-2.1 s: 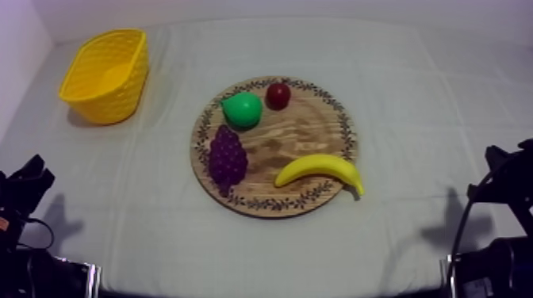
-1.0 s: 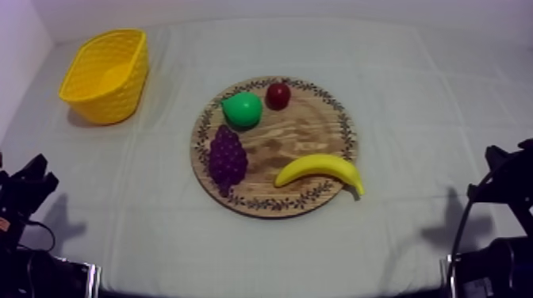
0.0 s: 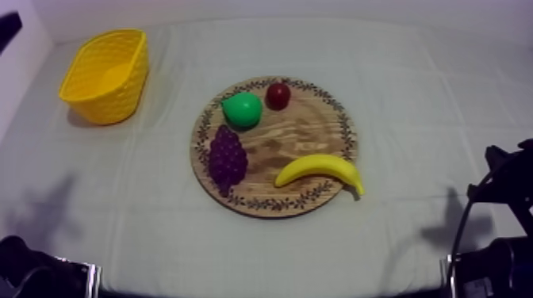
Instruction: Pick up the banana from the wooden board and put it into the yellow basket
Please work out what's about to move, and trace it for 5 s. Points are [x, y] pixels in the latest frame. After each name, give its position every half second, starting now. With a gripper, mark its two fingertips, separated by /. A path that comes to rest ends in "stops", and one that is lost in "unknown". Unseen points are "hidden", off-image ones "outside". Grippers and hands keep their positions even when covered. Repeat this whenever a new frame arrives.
robot's left gripper: [22, 18]/[22, 18] outside [258, 39]/[260, 41] [262, 114]/[264, 117] [251, 111]/[268, 143] [242, 109]/[270, 161] [243, 117]/[272, 175] [270, 118]/[291, 172] [295, 123]/[309, 173] [298, 129]/[309, 173] [304, 152]/[311, 177]

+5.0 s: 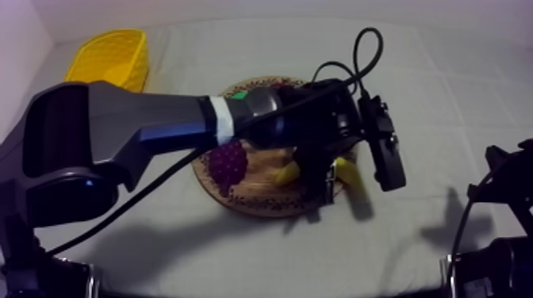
yellow banana: [321, 169] [331, 146] [243, 96] [156, 46] [102, 24] [102, 46] [107, 69] [111, 79] stops
robot's left gripper: [304, 152]/[311, 177] [310, 134]/[318, 156] [258, 37]/[272, 57] outside/[158, 6] [88, 30]/[104, 35] [91, 56]/[107, 59] [95, 68]/[111, 70] [93, 67]/[112, 71] [93, 68]/[98, 69] [73, 93]/[79, 94] [67, 156]/[73, 157]

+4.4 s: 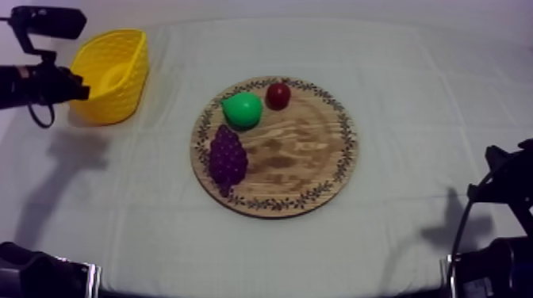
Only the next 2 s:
robot's left gripper: [77, 82]/[83, 83] [68, 147]/[73, 148] [66, 171]/[70, 171] [59, 163]/[63, 164] [61, 158]/[61, 158]

